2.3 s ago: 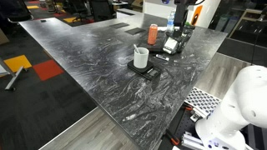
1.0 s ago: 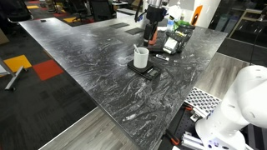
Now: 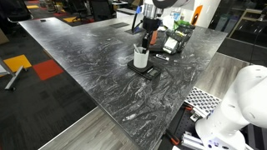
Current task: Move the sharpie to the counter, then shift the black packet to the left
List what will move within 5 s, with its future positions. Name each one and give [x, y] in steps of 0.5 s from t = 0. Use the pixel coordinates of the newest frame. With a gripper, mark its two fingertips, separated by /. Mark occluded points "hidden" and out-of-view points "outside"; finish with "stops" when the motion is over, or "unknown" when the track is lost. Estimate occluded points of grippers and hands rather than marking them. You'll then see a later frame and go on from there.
sharpie marker: [139, 52] [138, 52] [138, 52] [137, 52] [137, 51] [139, 44] [148, 33] [160, 32] [162, 50] [161, 58] [159, 61]
gripper: [146, 50]/[144, 53] [143, 49]/[142, 52] [140, 48]/[139, 51] [138, 50]/[137, 52] [137, 51]/[136, 52] [137, 44]/[137, 45] [143, 17]/[143, 18] [161, 26]/[160, 26] [160, 46]/[160, 47] [163, 54]/[162, 55] [163, 50]/[160, 52]

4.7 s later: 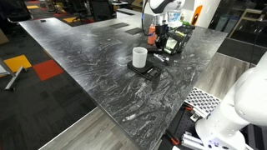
black packet with white label: [171, 43] [171, 43] [171, 43] [171, 43] [171, 43] [171, 43] [171, 43] [171, 43] [170, 42] [169, 40] [167, 34]
gripper: [162, 53]/[161, 54] [163, 48]/[159, 51] [163, 37]/[159, 41] [176, 26]/[171, 29] [181, 29]/[175, 30] [181, 29]/[175, 31] [180, 33]/[174, 35] [176, 39]/[173, 40] [174, 40]/[173, 40] [173, 37]/[173, 37] [172, 29]/[172, 29]

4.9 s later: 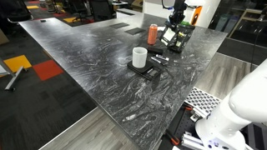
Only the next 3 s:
black packet with white label: [169, 34] [160, 36] [152, 44] [147, 48] stops
gripper: [174, 30]/[174, 30] [164, 31]/[164, 31] [155, 40]/[155, 40] [150, 43]/[150, 43] [149, 43]/[148, 43] [148, 42]/[147, 42] [150, 40]/[146, 43]

